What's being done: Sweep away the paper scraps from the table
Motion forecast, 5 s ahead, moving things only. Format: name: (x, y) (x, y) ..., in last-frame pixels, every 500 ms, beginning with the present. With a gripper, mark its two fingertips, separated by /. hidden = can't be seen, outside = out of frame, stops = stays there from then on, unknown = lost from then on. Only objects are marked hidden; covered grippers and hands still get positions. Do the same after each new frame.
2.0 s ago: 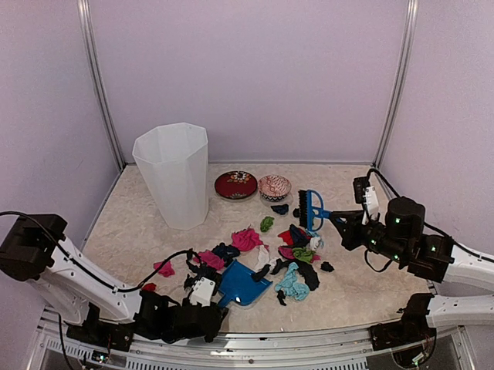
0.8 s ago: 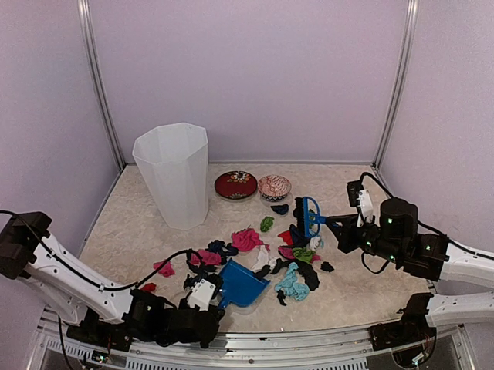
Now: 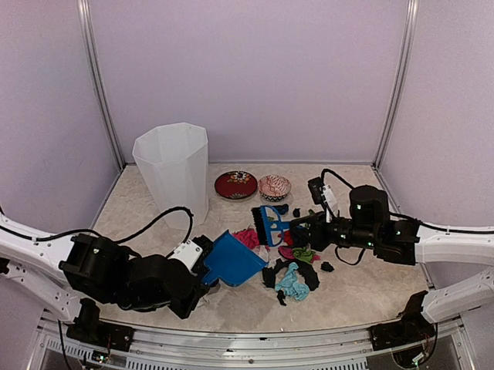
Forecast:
blue dustpan: (230, 261) (206, 203) (202, 184) (198, 166) (197, 156) (200, 161) (206, 166) (219, 173) (230, 186) (228, 198) (221, 202)
blue hand brush: (269, 226) (240, 238) (205, 252) (169, 266) (158, 272) (189, 265) (226, 254) (266, 234) (283, 216) (272, 226) (241, 275)
large pink scrap: (246, 239) (246, 239) hidden hidden hidden hidden hidden (264, 223) (266, 222) (262, 229) (266, 230)
pink strip scrap: hidden (206, 257) (206, 257) (206, 257) (210, 257) (219, 255) (242, 253) (280, 249) (289, 249) (289, 249) hidden
small pink scrap: hidden (164, 268) (164, 269) (165, 269) (174, 266) (198, 257) (225, 244) (250, 229) stops
small red scrap: hidden (148, 288) (149, 287) (151, 287) (158, 283) (178, 273) (207, 260) (240, 247) hidden hidden (260, 280)
navy crumpled scrap: (205, 281) (205, 281) (205, 281) (205, 281) (209, 281) (218, 281) (229, 282) (239, 282) stops
white scrap: (262, 258) (262, 258) (262, 260) (262, 262) (262, 263) (262, 263) (268, 263) (279, 263) (283, 264) (283, 264) hidden
small green scrap: (266, 224) (266, 224) (266, 224) (266, 224) (266, 224) hidden hidden (269, 212) hidden hidden (269, 212)
long black scrap: (306, 272) (306, 272) (306, 272) (306, 272) (306, 272) (306, 272) (309, 272) (317, 271) (321, 269) stops
robot's left gripper: (201, 284)/(206, 288) (178, 229)/(183, 233) (176, 194)/(181, 198) (170, 185)/(175, 188) (163, 189)/(169, 193) (163, 193)/(168, 197) (174, 197)/(179, 201) (191, 205)/(196, 209) (201, 212)/(206, 216) (198, 224)/(202, 227) (191, 227)/(195, 230)
robot's right gripper: (290, 226)/(291, 225) (260, 237)/(260, 237) (202, 253)/(203, 252) (167, 256)/(167, 256) (167, 267)/(168, 267) (193, 262)/(194, 262) (246, 247)/(247, 248) (287, 227)/(288, 227) (303, 209)/(304, 209) (298, 217)/(299, 217) (260, 270)/(261, 269)

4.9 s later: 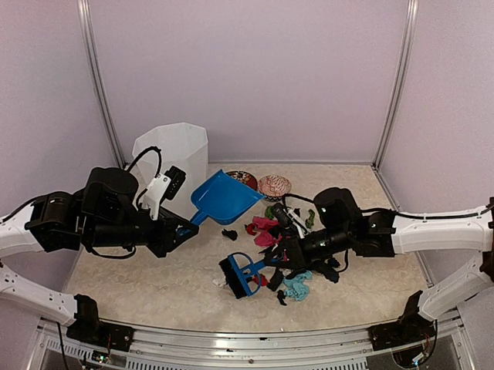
blue dustpan: (222, 200) (218, 213) (217, 236) (219, 269) (222, 297) (238, 310) (252, 311) (258, 303) (261, 294) (258, 287) (251, 281)
blue hand brush: (242, 274) (240, 277) (246, 266) (261, 243) (288, 221) (337, 226) (346, 248) (323, 257) (296, 267) (288, 259) (298, 242)
large light blue scrap: (297, 286) (297, 286) (297, 286) (297, 286) (297, 286) (297, 286) (297, 286) (297, 285) (286, 289) (275, 291) (266, 284)
pink strip scrap: hidden hidden hidden hidden (289, 249) (289, 249) (289, 249) (285, 250) (275, 248) (268, 245) (272, 245)
small red scrap: (260, 280) (261, 280) (263, 279) (264, 277) (266, 276) (266, 276) (266, 276) (267, 272) hidden hidden hidden
navy crumpled scrap: (239, 282) (241, 282) (246, 277) (254, 269) (259, 263) (259, 263) (259, 263) (258, 261) (250, 258) (242, 255) (237, 250)
white scrap: hidden hidden hidden hidden (283, 265) (283, 265) (282, 265) (279, 266) hidden hidden (242, 251)
green crumpled scrap: hidden (311, 254) (311, 254) (311, 254) (311, 254) (311, 254) (311, 254) (303, 256) (278, 262) (263, 266) (260, 262)
long black scrap: (321, 269) (321, 269) (321, 269) (321, 269) (321, 269) (321, 269) (321, 269) (310, 271) (285, 277) (272, 278) (271, 273)
robot's left gripper: (191, 226)/(196, 229) (186, 230)/(190, 233) (185, 262)/(189, 265) (188, 293)/(193, 296) (193, 310)/(197, 313) (208, 320)/(212, 324) (222, 323)/(225, 327) (229, 314)/(233, 318) (235, 307)/(239, 310) (235, 299)/(239, 302) (226, 296)/(231, 299)
robot's right gripper: (265, 262)/(266, 262) (244, 274)/(245, 274) (275, 250)/(276, 249) (280, 236)/(280, 236) (301, 214)/(302, 214) (340, 221)/(342, 220) (346, 239)/(347, 239) (325, 250)/(327, 249) (300, 257)/(301, 257) (289, 253)/(290, 252) (302, 234)/(303, 233)

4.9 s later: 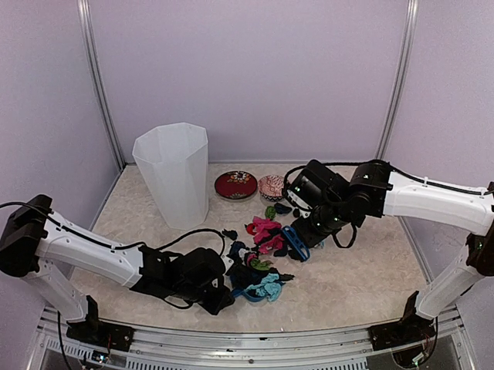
blue dustpan: (252, 284) (246, 269) (248, 253) (250, 229) (240, 189) (212, 152) (187, 140) (177, 139) (175, 124) (175, 128) (174, 130)
blue hand brush: (296, 243) (307, 237) (318, 237) (321, 239) (317, 238) (313, 238) (311, 239) stops
large light blue scrap: (267, 287) (261, 271) (263, 254) (267, 226) (259, 185) (230, 147) (203, 130) (189, 123) (180, 109) (172, 115) (165, 120)
pink strip scrap: (271, 244) (279, 253) (282, 256) stops
white scrap: (244, 254) (230, 240) hidden (239, 253) stops
green crumpled scrap: (261, 264) (255, 249) (256, 231) (258, 203) (250, 164) (223, 130) (202, 118) hidden hidden hidden hidden
long black scrap: (272, 275) (266, 259) (267, 240) (274, 213) (271, 174) (245, 137) (215, 118) (199, 109) (194, 102) (186, 133) hidden
robot's left gripper: (228, 297)/(232, 300) (221, 288)/(225, 291) (220, 274)/(225, 277) (226, 245)/(231, 247) (219, 208)/(225, 211) (193, 166)/(198, 167) (160, 150)/(165, 150) (161, 161)/(163, 158) (160, 149)/(160, 144) (162, 154)/(160, 149) (160, 154)/(157, 149)
robot's right gripper: (301, 235)/(302, 234) (311, 231)/(312, 230) (327, 229)/(328, 228) (331, 234)/(332, 233) (326, 231)/(327, 231) (322, 232)/(323, 231) (319, 233)/(320, 233) stops

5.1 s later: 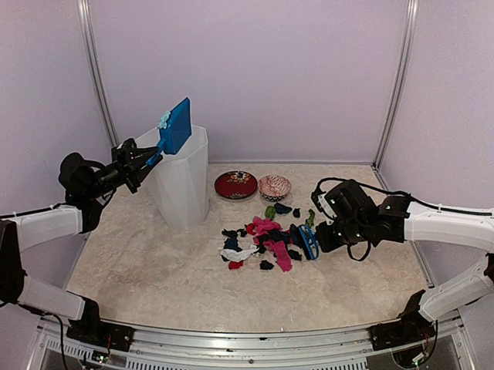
blue dustpan: (174, 130) (170, 119) (163, 115) (161, 120) (150, 115) (145, 106) (146, 88) (161, 100) (169, 111) (176, 121) (180, 131)
blue hand brush: (308, 242) (307, 241) (306, 240) (305, 240) (305, 241) (305, 242) (305, 241) (308, 234) (279, 239) (247, 245) (224, 240)
robot's left gripper: (160, 155)/(157, 150) (160, 141)/(159, 136) (145, 132)/(147, 128) (149, 146)/(155, 145) (142, 139)/(148, 141) (134, 137)/(139, 139) (137, 116)/(143, 118) (147, 125)/(153, 127) (147, 125)/(152, 125) (155, 150)/(160, 151) (155, 162)/(160, 163)
robot's right gripper: (317, 236)/(319, 235) (317, 235)/(318, 234) (316, 234)/(317, 234) (315, 235)/(316, 234) (314, 236)/(316, 235) (315, 238)/(316, 237) (316, 238)/(317, 237) (319, 230)/(320, 229) (306, 225)/(307, 225) (269, 239)/(270, 239) (237, 229)/(238, 230)

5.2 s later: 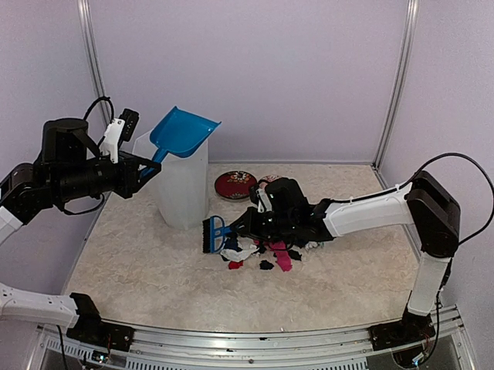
blue dustpan: (180, 135) (174, 133) (181, 139) (198, 148) (215, 158) (224, 169) (223, 178) (218, 186) (218, 204) (221, 228) (222, 248)
blue hand brush: (216, 234) (224, 234) (262, 235) (288, 212) (314, 188) (322, 188) (313, 203) (294, 208) (279, 217) (275, 224) (287, 206)
large pink scrap: hidden hidden (277, 222) (288, 218) (299, 214) (299, 214) (298, 215) (293, 219) (287, 222) hidden (278, 233)
pink strip scrap: (282, 256) (282, 256) (286, 253) (292, 252) (297, 251) (297, 251) (297, 251) (297, 251) (298, 253) stops
small pink scrap: hidden hidden (268, 226) (274, 223) (278, 221) (279, 220) (279, 220) (277, 220) (270, 228) (260, 239) (261, 238)
small red scrap: (235, 264) (235, 264) (250, 266) (254, 266) (258, 265) stops
navy crumpled scrap: (231, 244) (231, 244) (263, 251) (271, 253) (278, 255) stops
white scrap: (239, 253) (239, 253) (262, 262) (266, 263) (269, 264) stops
small green scrap: hidden hidden (269, 212) (269, 212) (269, 212) (269, 212) (269, 212) (266, 212) (259, 220) (253, 231) (251, 227)
robot's left gripper: (154, 165)/(159, 167) (148, 165)/(152, 166) (153, 171)/(157, 172) (168, 176)/(172, 178) (187, 184)/(191, 187) (194, 193)/(198, 196) (191, 206)/(194, 209) (185, 209)/(189, 212) (187, 226)/(191, 229) (191, 252)/(194, 255) (192, 267)/(196, 269)
robot's right gripper: (231, 228)/(232, 229) (240, 227)/(240, 228) (281, 230)/(282, 231) (313, 222)/(314, 223) (332, 186)/(333, 186) (336, 184)/(337, 184) (320, 204)/(321, 203) (307, 209)/(308, 208) (287, 219)/(287, 217) (290, 233)/(290, 231) (304, 214)/(305, 212)

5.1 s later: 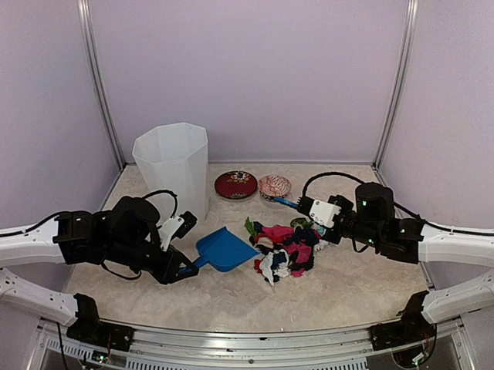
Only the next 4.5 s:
blue dustpan: (222, 251) (229, 279) (236, 295) (247, 287) (256, 279) (261, 273) (259, 269) (259, 260) (258, 252) (257, 245)
blue hand brush: (289, 203) (315, 203) (336, 216) (327, 235) (299, 245) (287, 252) (288, 251) (296, 247) (305, 243) (317, 237)
large pink scrap: (278, 233) (278, 233) (278, 233) (276, 233) (264, 235) (254, 237) (252, 236) (257, 234) (262, 230) (264, 221)
pink strip scrap: (299, 255) (299, 255) (299, 255) (298, 258) (292, 271) (293, 281) stops
small red scrap: (259, 265) (259, 265) (259, 265) (257, 266) (252, 268) hidden hidden hidden hidden (244, 259)
navy crumpled scrap: (279, 259) (279, 259) (279, 259) (278, 260) (271, 267) (261, 272) (259, 268) (258, 259) (257, 249) (256, 241)
white scrap: (268, 267) (268, 267) (268, 267) (267, 268) (260, 272) (249, 269) (248, 266) (246, 257) (245, 248) (243, 241)
robot's left gripper: (193, 269)/(196, 271) (200, 294)/(203, 297) (208, 307)/(212, 311) (218, 301)/(222, 304) (230, 292)/(234, 295) (235, 287)/(239, 290) (233, 285)/(237, 288) (233, 281)/(237, 284) (232, 271)/(236, 274) (229, 266)/(234, 269)
robot's right gripper: (306, 211)/(306, 210) (327, 202)/(328, 201) (345, 212)/(346, 212) (329, 227)/(330, 227) (303, 241)/(304, 240) (290, 245)/(291, 244) (292, 244)/(293, 243) (297, 242)/(298, 241) (308, 234)/(309, 233) (323, 231)/(324, 230)

